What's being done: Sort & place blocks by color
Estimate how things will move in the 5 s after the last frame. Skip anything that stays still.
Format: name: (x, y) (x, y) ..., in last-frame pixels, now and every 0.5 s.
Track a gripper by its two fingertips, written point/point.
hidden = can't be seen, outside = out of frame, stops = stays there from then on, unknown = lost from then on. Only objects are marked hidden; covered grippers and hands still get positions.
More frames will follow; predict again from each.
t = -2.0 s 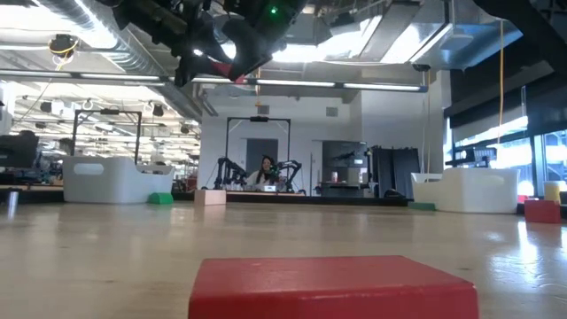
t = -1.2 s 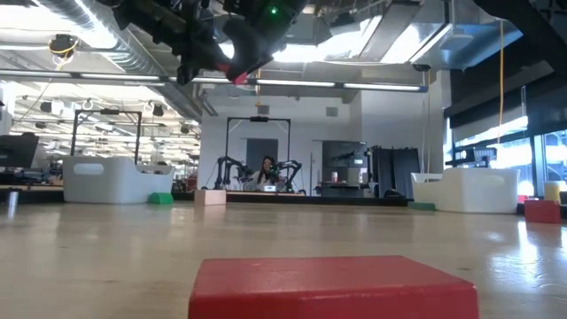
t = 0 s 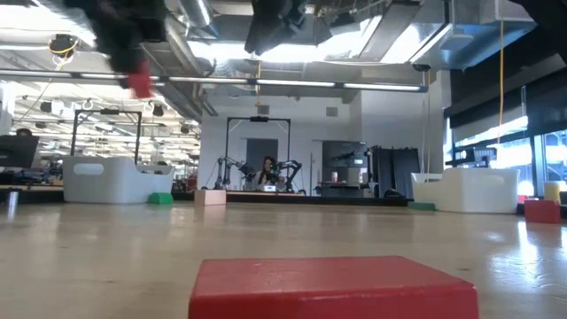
red block: (139, 81) (4, 38) hidden hidden hidden hidden hidden hidden hidden hidden hidden
robot's left gripper: (140, 76)/(139, 74) outside outside outside outside outside outside stops
robot's right gripper: (247, 53)/(257, 56) (242, 37)/(250, 52) (238, 25)/(246, 47) (239, 24)/(246, 46) outside/(270, 0) outside stops

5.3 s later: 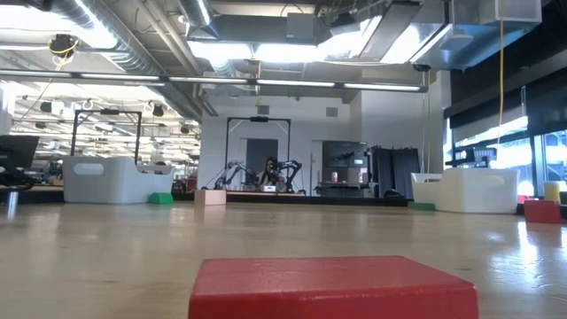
red cube: (542, 212) (542, 212) (542, 212) (542, 212) (542, 212) (542, 212) (542, 212) (542, 212) (542, 212) (539, 212) (501, 211)
robot's left gripper: outside outside outside (70, 11)/outside (77, 5)/outside (87, 6)/outside (102, 6)/outside (106, 14)/(100, 5) stops
robot's right gripper: outside outside outside outside outside outside/(423, 6) (463, 57)/(472, 73) (470, 102)/(495, 108) (522, 153)/(554, 148) (521, 194)/(559, 192) (480, 209)/(517, 215)

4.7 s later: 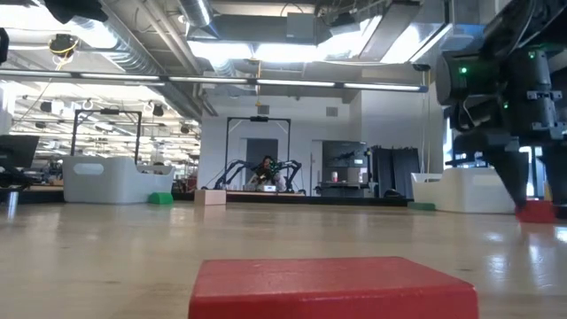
red cube: (535, 212) (478, 210) (475, 210) (475, 210) (478, 210) (428, 192) (345, 119) (258, 73) (209, 49) (203, 47) (202, 47)
robot's left gripper: (107, 16)/(102, 8) (107, 18)/(101, 10) (107, 18)/(101, 10) (107, 18)/(101, 10) (107, 19)/(101, 11) (106, 19)/(101, 11) (113, 15)/(111, 5) (121, 9)/outside (122, 20)/(127, 8) (127, 17)/(129, 12) (122, 21)/(126, 8)
robot's right gripper: (521, 205)/(560, 203) (447, 198)/(478, 210) (454, 200)/(480, 210) (464, 206)/(480, 213) (469, 218)/(479, 220) (415, 198)/(422, 201) (333, 111)/(338, 113) (242, 73)/(247, 71) (194, 43)/(200, 42) stops

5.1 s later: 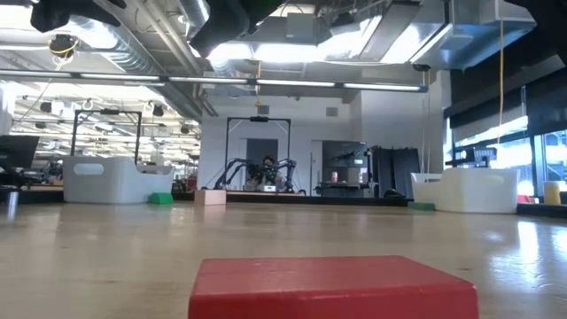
robot's left gripper: (122, 23)/(127, 8) (144, 21)/(151, 7) (173, 23)/(178, 11) (170, 8)/(161, 5) (177, 9)/(171, 9) (175, 12)/(173, 5) (180, 18)/(179, 15) (181, 18)/(178, 14) (188, 28)/(192, 16) (194, 39)/(200, 26) (197, 50)/(203, 40)

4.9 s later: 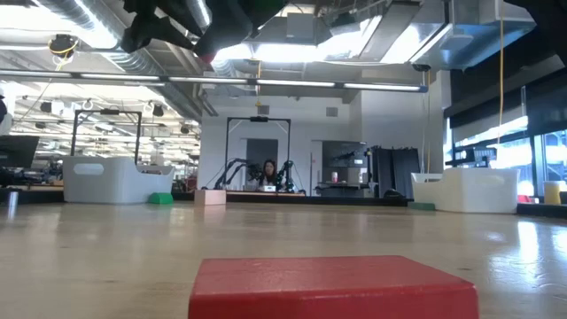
red cube: (206, 51) (207, 51) (208, 53) (208, 55) (205, 50) (206, 50) (206, 51) (210, 62) (230, 116) (250, 171) (259, 195)
robot's left gripper: (196, 49)/(202, 38) (202, 43)/(208, 31) (204, 46)/(210, 34) (202, 50)/(209, 39) (192, 34)/(195, 24) (190, 55)/(196, 41) (187, 43)/(192, 28) (189, 43)/(195, 27) (186, 45)/(192, 30) (186, 43)/(190, 27) (181, 30)/(182, 11)
robot's right gripper: (196, 50)/(201, 48) (197, 51)/(202, 49) (197, 51)/(202, 50) (197, 52)/(202, 50) (196, 49)/(201, 48) (197, 51)/(202, 49) (198, 52)/(203, 50) (198, 52)/(203, 51) (229, 96)/(232, 98) (249, 179)/(252, 180) (254, 217)/(257, 216)

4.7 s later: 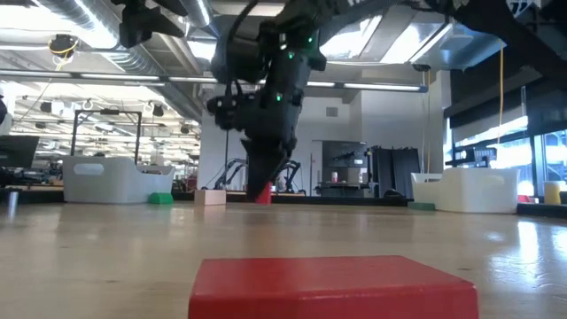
red cube: (259, 192) (259, 197) (259, 202) stops
robot's left gripper: (183, 35)/(186, 18) (180, 30)/(182, 11) (178, 26)/(180, 7) (177, 23)/(178, 4) (161, 49)/(168, 33) (156, 57)/(165, 43) (150, 63)/(165, 41) (126, 76)/(137, 57) (126, 77)/(139, 58) stops
robot's right gripper: (252, 198)/(255, 198) (254, 217)/(258, 216) (252, 219)/(257, 217) (251, 219)/(256, 217) (250, 219)/(256, 217) (249, 218)/(255, 217) (249, 218)/(255, 217) (249, 218)/(255, 217) (248, 218)/(254, 216) (247, 216)/(253, 215) (229, 158)/(233, 160)

